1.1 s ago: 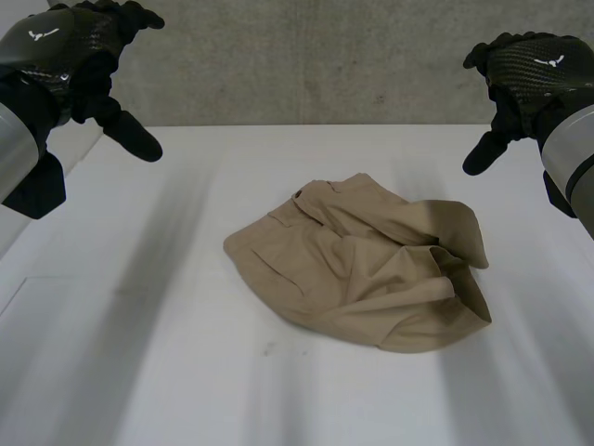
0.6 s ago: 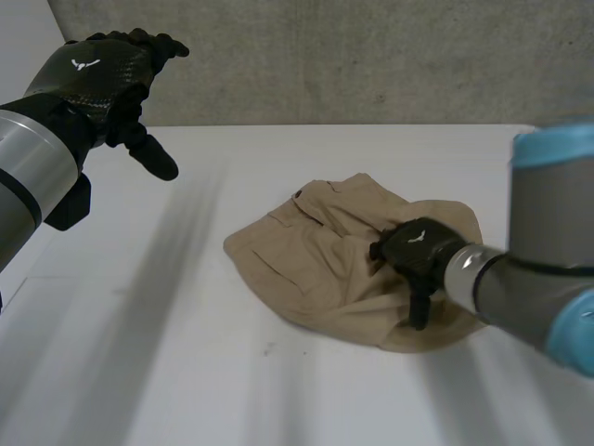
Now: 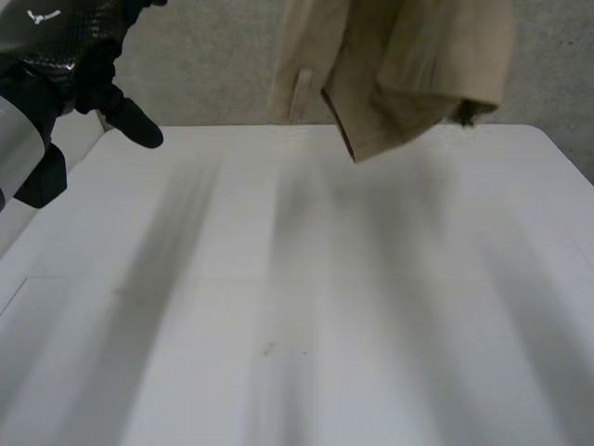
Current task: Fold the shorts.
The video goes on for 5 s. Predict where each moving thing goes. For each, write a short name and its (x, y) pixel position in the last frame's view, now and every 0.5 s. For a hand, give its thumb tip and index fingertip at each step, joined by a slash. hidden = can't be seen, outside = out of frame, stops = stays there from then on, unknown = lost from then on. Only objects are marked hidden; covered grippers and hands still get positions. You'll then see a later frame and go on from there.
khaki shorts: (388, 33) (386, 117) (384, 201) (381, 252) (378, 252) (285, 241) (257, 247) (278, 267) (283, 271) (262, 254) (235, 232)
left robot hand: (157, 141)/(165, 1) (167, 163)/(179, 31) (177, 186)/(194, 61) (207, 227)/(227, 124) (267, 297)/(288, 235) (160, 175)/(154, 110) (312, 168)/(322, 131) (259, 284)/(277, 190) (201, 334)/(212, 272) (154, 229)/(169, 178) (105, 92)/(127, 39)
right robot hand: outside outside outside (466, 233)/(439, 138) (454, 318)/(422, 238) (455, 331)/(423, 246) (471, 308)/(449, 220) (436, 309)/(391, 226) (402, 321)/(365, 276) (422, 201)/(394, 174) (453, 46)/(433, 30)

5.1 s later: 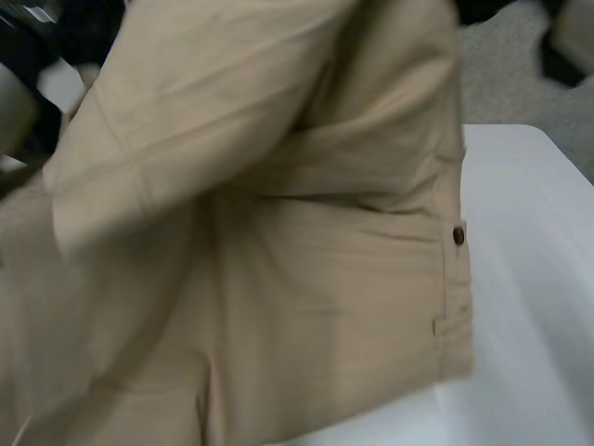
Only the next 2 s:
khaki shorts: (230, 228) (260, 333) stops
left robot hand: (95, 65)/(119, 11) (197, 195)/(189, 123) (184, 265)/(187, 191) (172, 336)/(185, 259) (162, 392)/(184, 314)
right robot hand: (459, 15)/(441, 2) (379, 178)/(357, 101) (367, 274)/(333, 196) (356, 369)/(309, 291) (347, 444)/(290, 367)

